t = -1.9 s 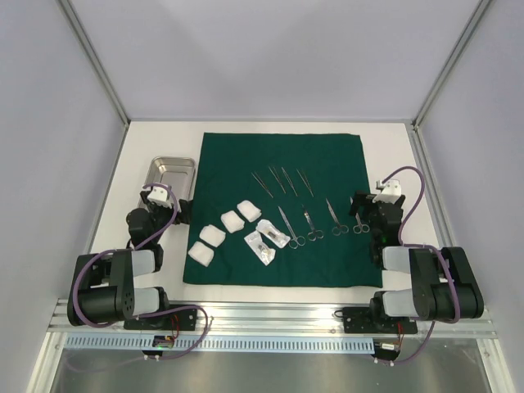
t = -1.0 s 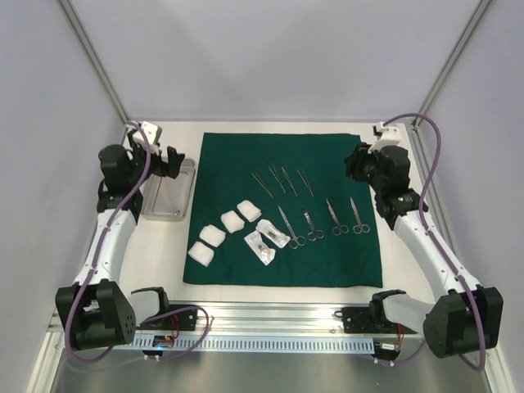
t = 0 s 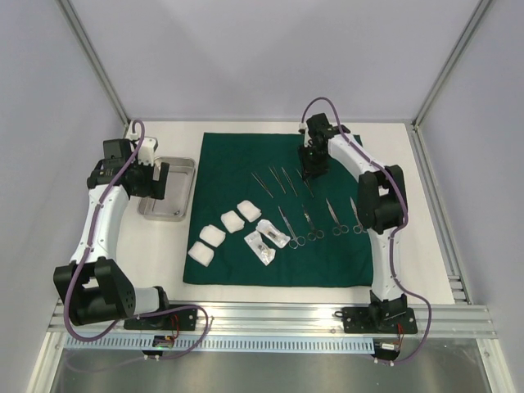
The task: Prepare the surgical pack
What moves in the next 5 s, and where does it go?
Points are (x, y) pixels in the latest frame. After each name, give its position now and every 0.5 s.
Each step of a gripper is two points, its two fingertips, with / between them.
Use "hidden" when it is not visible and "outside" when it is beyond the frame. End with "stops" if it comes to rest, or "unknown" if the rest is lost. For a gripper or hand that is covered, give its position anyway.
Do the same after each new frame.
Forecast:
steel tweezers: (305, 183) (301, 179) (288, 168) (271, 161) (234, 171) (196, 181) (173, 181) (179, 160) (187, 164) (189, 167) (190, 169)
robot's left gripper: (136, 188)/(163, 192) (134, 188)/(161, 192) (134, 188)/(161, 192) (133, 191)/(160, 194) (125, 198)/(151, 198) (132, 203)/(154, 203) (147, 200)/(159, 200) (164, 186)/(175, 192) (171, 175)/(179, 185) (175, 173)/(181, 181) (177, 177)/(183, 185)
robot's right gripper: (305, 179)/(312, 178) (305, 184)/(308, 184) (302, 182)/(302, 182) (267, 159)/(267, 159) (183, 166)/(183, 166) (177, 177)/(177, 177) (178, 187)/(178, 187) (181, 164)/(181, 164) (184, 166)/(184, 166) (185, 172)/(185, 172) (184, 173)/(184, 173)

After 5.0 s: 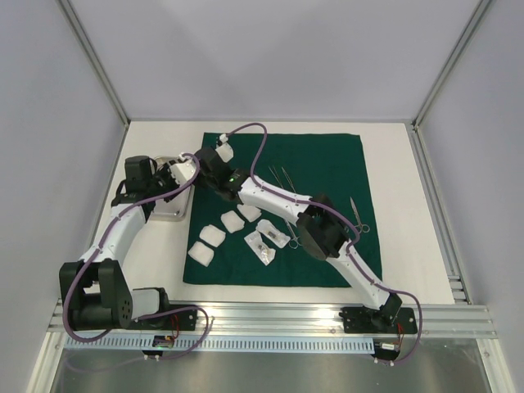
steel tweezers: (190, 169) (190, 170) (186, 172) (176, 181) (163, 194) (152, 198) stops
steel tweezers: (290, 181) (290, 181) (290, 181) (290, 181) hidden hidden (290, 181) (290, 181) (291, 181) (288, 177) (248, 150)
robot's left gripper: (177, 176)/(183, 185) (177, 177)/(180, 181) (178, 179)/(178, 179) (163, 181)/(163, 181) (159, 188)/(159, 188) (157, 191)/(158, 191) (155, 191)/(160, 192) (157, 195)/(163, 196) (158, 193)/(164, 194) stops
robot's right gripper: (185, 173)/(185, 173) (183, 174)/(183, 174) (184, 175)/(184, 175) (202, 167)/(207, 172) (227, 162)/(232, 166) (251, 164)/(257, 168) (276, 163)/(286, 165) (281, 175)/(291, 174) (286, 180)/(291, 179) (293, 176)/(293, 176) (244, 144)/(244, 144)

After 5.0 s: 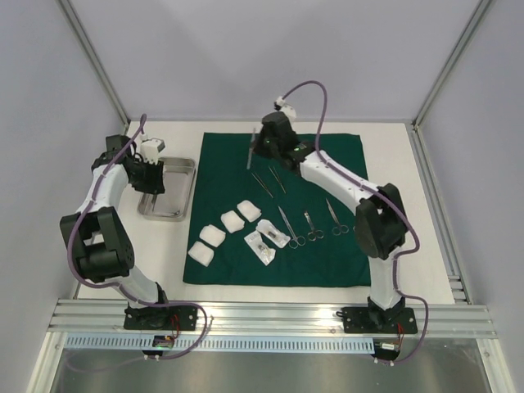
steel tweezers: (251, 149) (212, 164) (187, 174) hidden hidden hidden hidden (168, 191) (165, 193) stops
robot's left gripper: (158, 190)/(164, 191) (155, 196)/(165, 199) (179, 195)/(187, 202) (175, 187)/(183, 194) (182, 186)/(187, 191) (183, 187)/(183, 187) (180, 186)/(180, 186) (160, 190)/(160, 190) (160, 195)/(160, 195) (159, 194)/(162, 195) (161, 195)/(166, 197)
robot's right gripper: (254, 146)/(254, 146) (188, 179)/(188, 179) (190, 179)/(190, 179) (189, 178)/(189, 178) (191, 179)/(191, 179) (192, 179)/(192, 179) (193, 181)/(195, 184) (200, 168)/(203, 172) (207, 172)/(210, 175) (213, 170)/(216, 173) (216, 162)/(219, 165)

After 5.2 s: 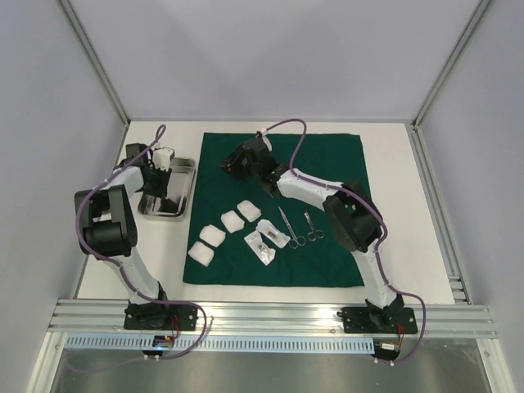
steel tweezers: hidden hidden hidden (278, 179) (278, 179) (278, 179) (278, 180) (263, 170) (248, 167) hidden hidden
robot's left gripper: (161, 193)/(166, 195) (168, 181)/(169, 181) (171, 185)/(171, 185) (163, 186)/(163, 186) (166, 182)/(167, 183) (167, 184)/(168, 185) (166, 182)/(168, 183) (173, 183)/(176, 185) (219, 174)/(225, 183) (221, 182)/(227, 191) (220, 179)/(220, 179)
robot's right gripper: (220, 163)/(223, 166) (229, 164)/(232, 166) (247, 170)/(249, 171) (255, 166)/(258, 168) (264, 143)/(275, 144) (273, 174)/(283, 173) (278, 174)/(278, 174) (280, 159)/(280, 159) (236, 171)/(236, 171) (229, 171)/(229, 171) (228, 170)/(228, 170)

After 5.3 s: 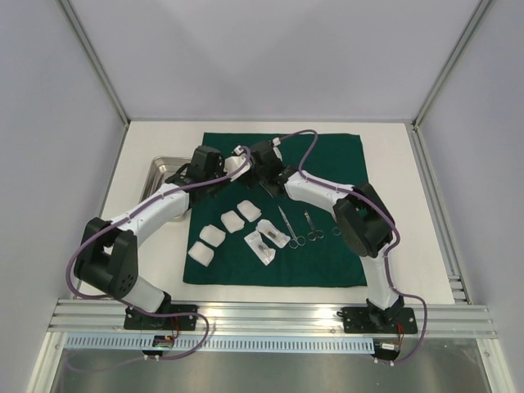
steel tweezers: hidden hidden (174, 195) (170, 193) (168, 192) (165, 195) (161, 196) stops
robot's left gripper: (219, 180)/(219, 180) (202, 178)/(202, 178) (161, 183)/(161, 183) (165, 196)/(165, 196) (164, 196)/(165, 196) (165, 195)/(167, 196) (165, 194)/(165, 194) (160, 194)/(160, 194) (157, 190)/(160, 190) stops
robot's right gripper: (229, 173)/(229, 173) (229, 170)/(233, 176) (236, 166)/(240, 171) (246, 172)/(250, 176) (248, 166)/(251, 171) (253, 165)/(256, 169) (256, 165)/(259, 170) (258, 169)/(262, 173) (261, 158)/(268, 160) (259, 180)/(266, 179) (261, 184)/(261, 184)

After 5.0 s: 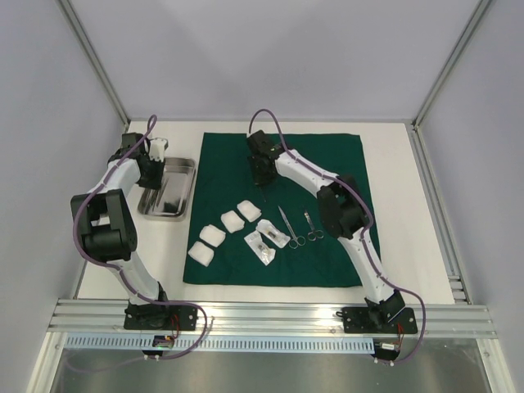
steel tweezers: (261, 187) (245, 178) (228, 170) (226, 169) (226, 169) hidden hidden hidden (169, 191) stops
robot's left gripper: (157, 187)/(160, 188) (162, 185)/(167, 186) (210, 178)/(218, 185) (215, 177)/(222, 185) (216, 175)/(219, 178) (214, 174)/(214, 174) (174, 181)/(174, 181) (164, 202)/(164, 202) (164, 198)/(165, 198) stops
robot's right gripper: (261, 184)/(261, 184) (259, 172)/(259, 172) (231, 166)/(231, 166) (228, 168)/(228, 168) (226, 166)/(226, 166) (225, 166)/(225, 167) (234, 169)/(237, 172) (235, 169)/(238, 172) (239, 169)/(242, 172) (243, 170)/(246, 173) (244, 171)/(247, 174)

